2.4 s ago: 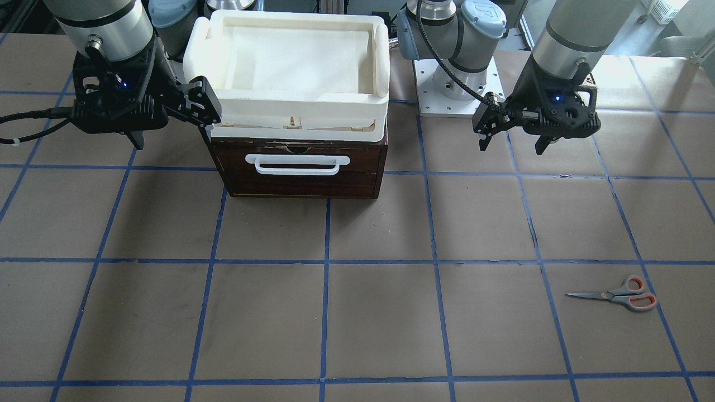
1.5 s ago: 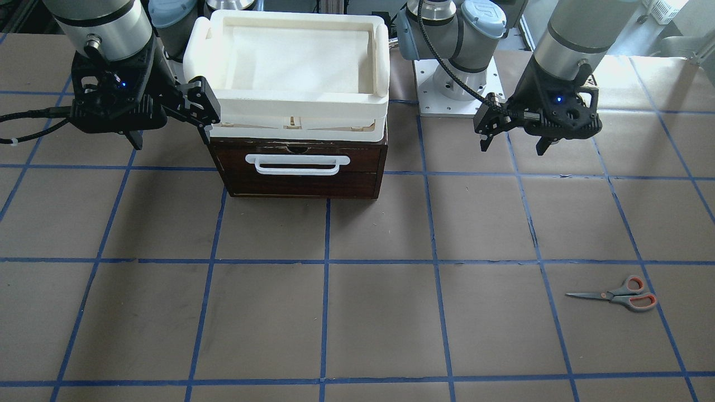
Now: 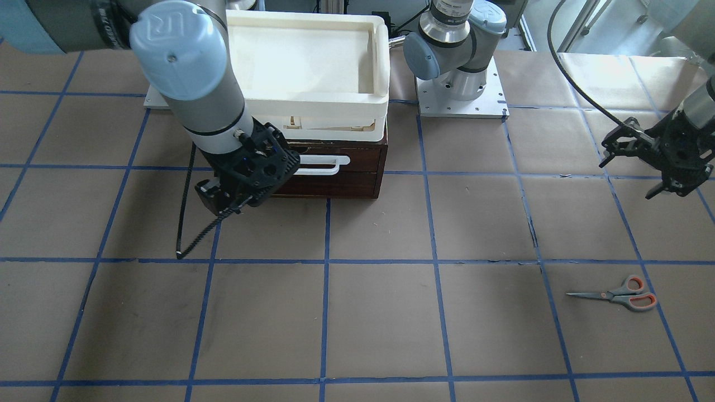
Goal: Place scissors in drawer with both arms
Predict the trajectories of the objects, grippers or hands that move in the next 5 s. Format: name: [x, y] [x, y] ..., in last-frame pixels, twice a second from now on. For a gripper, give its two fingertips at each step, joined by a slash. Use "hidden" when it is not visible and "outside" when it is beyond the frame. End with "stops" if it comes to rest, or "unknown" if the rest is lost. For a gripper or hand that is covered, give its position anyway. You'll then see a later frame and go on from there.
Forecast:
scissors with orange-grey handles: [621, 295] [621, 295] [621, 295] [621, 295] [621, 295] [621, 295] [621, 295] [621, 294] [620, 293] [617, 280] [612, 261]
robot's left gripper: [648, 206]/[606, 175] [662, 253]/[629, 216] [650, 285]/[625, 247] [634, 305]/[615, 267] [626, 315]/[610, 278] [620, 317]/[605, 280] [616, 313]/[607, 287] [616, 308]/[611, 294] [619, 308]/[614, 293] [613, 293]/[609, 279] [610, 269]/[605, 254]
robot's right gripper: [285, 174]/[250, 209] [302, 173]/[281, 213] [295, 172]/[292, 216] [293, 164]/[292, 207] [294, 163]/[292, 206] [295, 165]/[294, 207] [295, 164]/[295, 206] [295, 168]/[295, 209] [295, 171]/[295, 212] [295, 174]/[294, 215] [294, 183]/[293, 225]

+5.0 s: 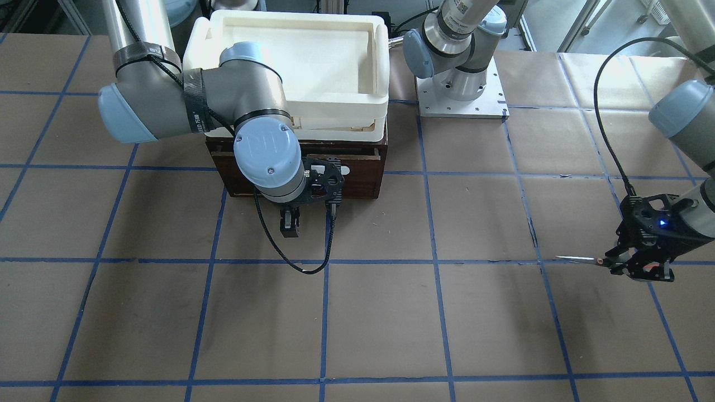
scissors with orange-grey handles: [612, 261] [610, 257] [609, 253] [607, 251] [607, 251] [606, 251] [605, 252] [605, 252] [602, 252] [591, 253] [581, 253]
wooden drawer with white handle: [297, 155] [297, 160] [296, 165] [296, 171] [295, 177] [294, 184] [293, 189] [292, 194] stops
robot's left gripper: [610, 269]/[605, 254] [608, 262]/[603, 247] [606, 262]/[601, 246] [605, 262]/[600, 247] [605, 262]/[600, 247] [605, 263]/[600, 248] [604, 263]/[599, 248] [603, 263]/[598, 248] [602, 263]/[597, 248] [601, 263]/[597, 248] [594, 265]/[590, 249]
robot's right gripper: [294, 183]/[293, 225] [294, 193]/[293, 236] [293, 200]/[292, 243] [294, 211]/[293, 255] [291, 219]/[289, 264] [287, 230]/[285, 275] [288, 240]/[285, 286] [285, 247]/[282, 294] [285, 254]/[281, 301] [283, 253]/[279, 301] [280, 240]/[276, 287]

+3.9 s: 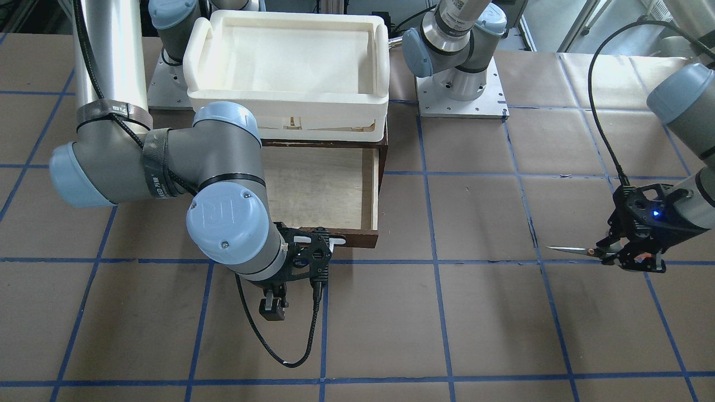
scissors with orange-grey handles: [604, 252] [594, 253] [583, 253] [573, 253] [571, 254] [569, 254] [568, 254] [542, 250] [493, 235] [439, 218] [385, 200]
robot's left gripper: [602, 263]/[598, 248] [602, 263]/[597, 248] [598, 264]/[594, 249] [575, 265]/[571, 249] [572, 264]/[568, 249] [571, 265]/[568, 249] [570, 265]/[567, 249] [546, 261]/[543, 245] [469, 244]/[468, 228] [394, 216]/[395, 201] [346, 198]/[349, 184]
robot's right gripper: [284, 252]/[281, 300] [284, 255]/[280, 303] [281, 242]/[277, 290] [278, 240]/[275, 286] [280, 243]/[276, 290] [275, 226]/[269, 275] [210, 192]/[185, 245] [179, 144]/[116, 178] [164, 137]/[90, 149] [166, 139]/[95, 144] [166, 140]/[96, 141]

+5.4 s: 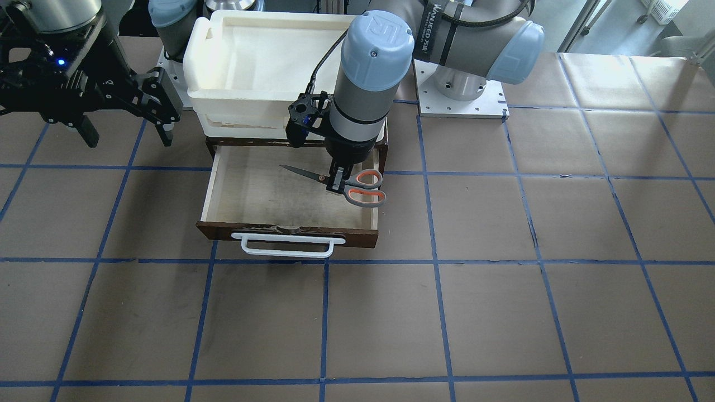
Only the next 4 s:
scissors with orange-grey handles: [342, 184] [335, 188] [331, 199] [330, 207] stops
robot's left gripper: [332, 191]/[336, 177] [324, 192]/[328, 179] [321, 197]/[325, 183] [319, 203]/[328, 169] [343, 198]/[331, 161] [429, 189]/[380, 163] [500, 175]/[445, 166] [537, 170]/[483, 167] [534, 165]/[482, 162]

